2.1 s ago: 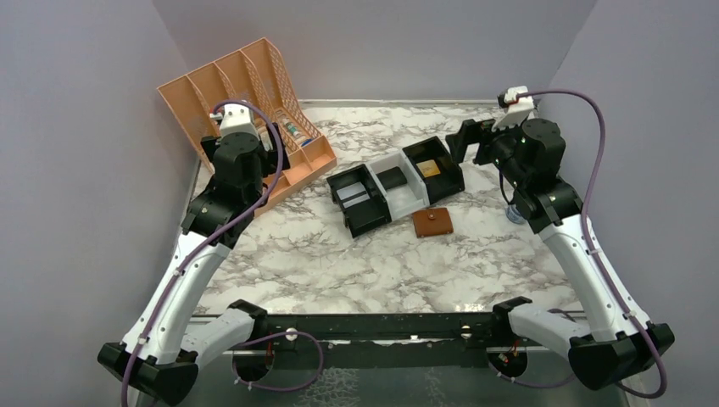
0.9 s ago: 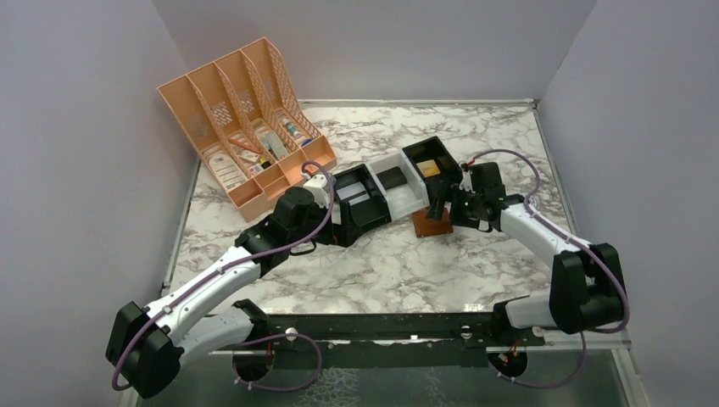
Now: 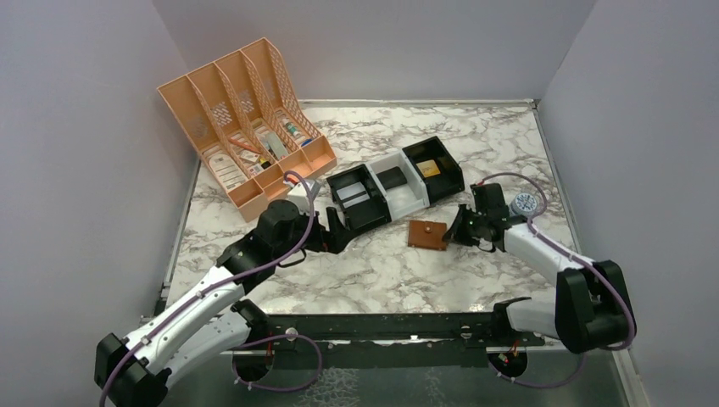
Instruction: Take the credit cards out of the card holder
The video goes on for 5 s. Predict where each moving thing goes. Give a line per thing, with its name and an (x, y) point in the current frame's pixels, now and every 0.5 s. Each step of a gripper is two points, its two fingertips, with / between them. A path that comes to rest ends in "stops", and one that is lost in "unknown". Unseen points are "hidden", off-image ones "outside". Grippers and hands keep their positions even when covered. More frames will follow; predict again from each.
brown leather card holder: (428, 235) (425, 256) (423, 263) (422, 264) (410, 275) (407, 279) (406, 281) (406, 281) (406, 280) (409, 278) (413, 274)
robot's left gripper: (327, 228)/(354, 234) (316, 237)/(342, 243) (315, 238)/(342, 244) (330, 245)/(355, 250) (359, 262)/(382, 264) (364, 274)/(384, 273) (361, 272)/(380, 270) (362, 271)/(379, 269) (373, 276)/(391, 276) (392, 277)/(402, 276) (391, 273)/(399, 272)
robot's right gripper: (444, 238)/(445, 239) (444, 257)/(445, 258) (436, 233)/(446, 237) (429, 251)/(439, 254) (412, 267)/(423, 269) (409, 272)/(418, 270) (405, 271)/(414, 268) (409, 271)/(413, 270) (409, 268)/(410, 268) (414, 265)/(415, 265) (415, 262)/(416, 262)

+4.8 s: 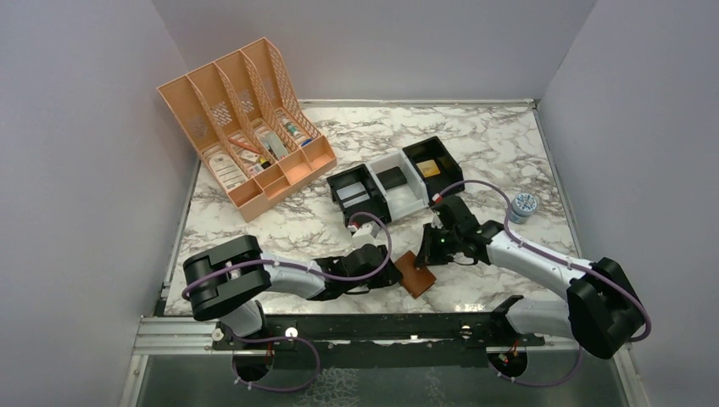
brown leather card holder: (413, 274) (413, 274) (412, 273) (412, 273) (412, 273) (406, 271) (399, 270) stops
robot's left gripper: (392, 275)/(400, 274) (383, 267)/(394, 266) (370, 267)/(385, 266) (365, 267)/(381, 265) (383, 268)/(400, 268) (393, 268)/(409, 268) (393, 266)/(400, 266) (387, 264)/(396, 264) stops

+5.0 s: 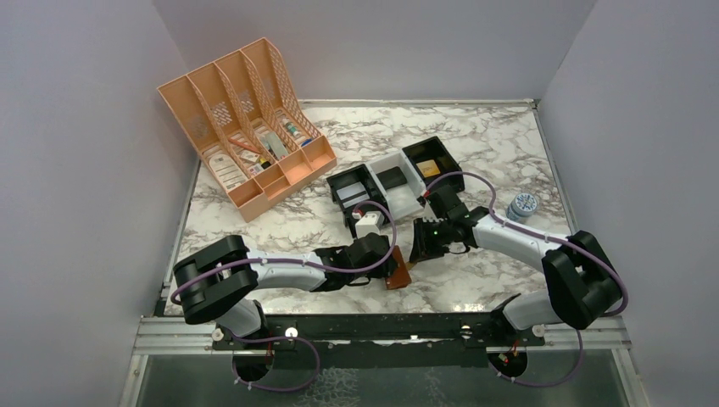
brown leather card holder: (394, 269) (393, 270) (388, 263) (380, 260) stops
robot's left gripper: (386, 263)/(395, 264) (375, 264)/(395, 266) (351, 255)/(382, 255) (354, 255)/(384, 253) (347, 257)/(376, 253) (349, 257)/(378, 254) (362, 257)/(388, 257) (365, 257)/(389, 256) (370, 260)/(390, 259) (386, 258)/(400, 259) (397, 261)/(407, 263)
robot's right gripper: (411, 259)/(416, 259) (407, 261)/(409, 261) (402, 250)/(403, 250) (394, 248)/(395, 248) (392, 246)/(393, 246) (419, 262)/(420, 262) (417, 259)/(419, 259) (417, 260)/(419, 260) (417, 260)/(419, 260) (417, 260)/(418, 260) (417, 252)/(419, 252)

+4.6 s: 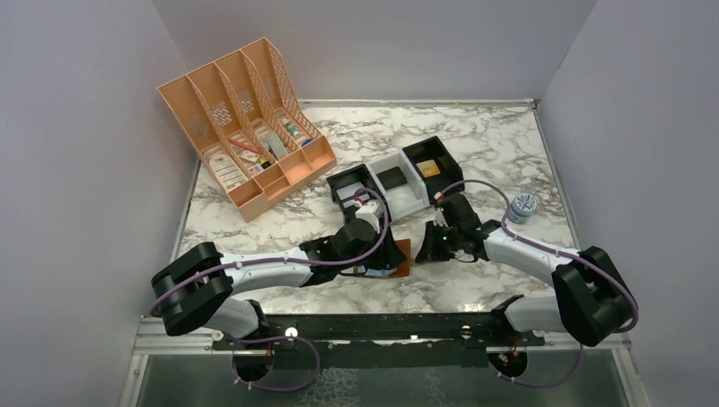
brown leather card holder: (383, 260) (382, 259) (380, 259) (381, 259) (383, 259) (383, 260) (381, 267) (378, 276) (375, 279) (378, 277) (381, 274)
robot's left gripper: (394, 255)/(405, 256) (396, 261)/(408, 262) (369, 253)/(384, 254) (325, 252)/(341, 248) (313, 256)/(329, 250) (319, 264)/(336, 259) (334, 263)/(351, 262) (343, 265)/(356, 264) (350, 262)/(363, 261) (356, 265)/(368, 265) (367, 267)/(379, 267)
robot's right gripper: (417, 259)/(418, 260) (417, 252)/(419, 252) (411, 225)/(421, 224) (367, 251)/(378, 248) (363, 265)/(382, 258) (363, 265)/(383, 258) (360, 272)/(375, 266) (368, 277)/(379, 272) (376, 278)/(382, 276) (380, 274)/(388, 272) (385, 271)/(395, 268)

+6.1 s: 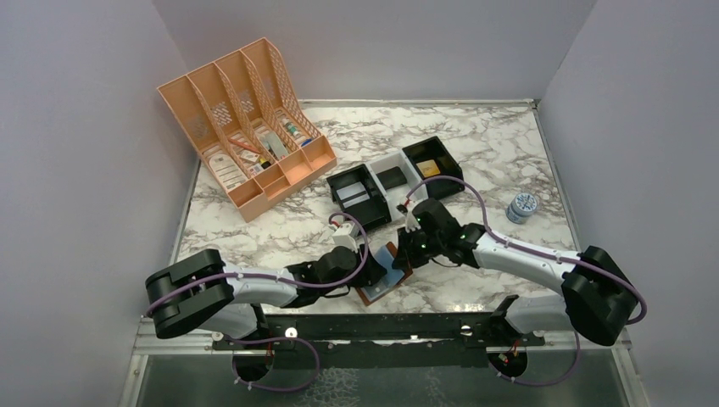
robot's left gripper: (374, 269)/(386, 270) (368, 266)/(382, 267) (356, 268)/(371, 268) (333, 269)/(355, 265) (321, 271)/(345, 265) (322, 271)/(347, 266) (323, 271)/(348, 265) (324, 271)/(349, 265) (336, 269)/(360, 267) (352, 273)/(370, 275) (374, 275)/(383, 278)
robot's right gripper: (394, 265)/(395, 265) (405, 274)/(409, 274) (399, 252)/(408, 249) (376, 279)/(388, 271) (366, 284)/(383, 272) (366, 283)/(384, 271) (363, 282)/(382, 271) (364, 280)/(382, 270) (369, 277)/(384, 270) (374, 273)/(387, 270) (373, 271)/(386, 270)

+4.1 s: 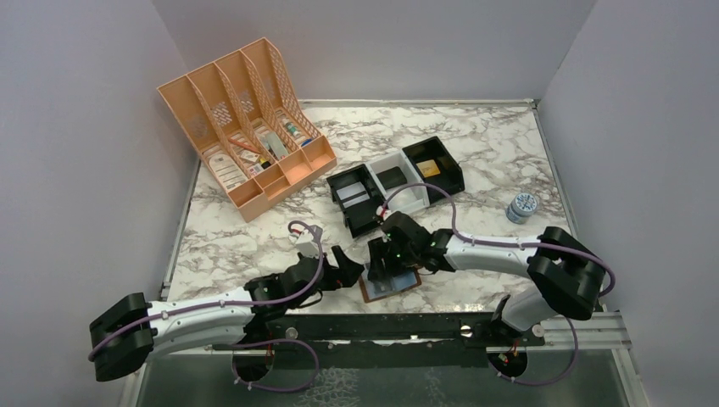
robot's left gripper: (339, 268)/(362, 267) (355, 274)/(371, 276) (376, 276)/(383, 278) (381, 274)/(383, 274) (380, 268)/(393, 269) (396, 268)/(411, 272) (398, 271)/(414, 276) (380, 269)/(400, 274) (390, 266)/(410, 272) (394, 267)/(411, 271) (397, 268)/(412, 269)
robot's right gripper: (370, 276)/(385, 270) (374, 273)/(386, 270) (373, 271)/(386, 270) (375, 260)/(394, 258) (397, 252)/(412, 251) (411, 240)/(425, 240) (409, 247)/(421, 246) (401, 260)/(408, 259) (410, 269)/(417, 269) stops

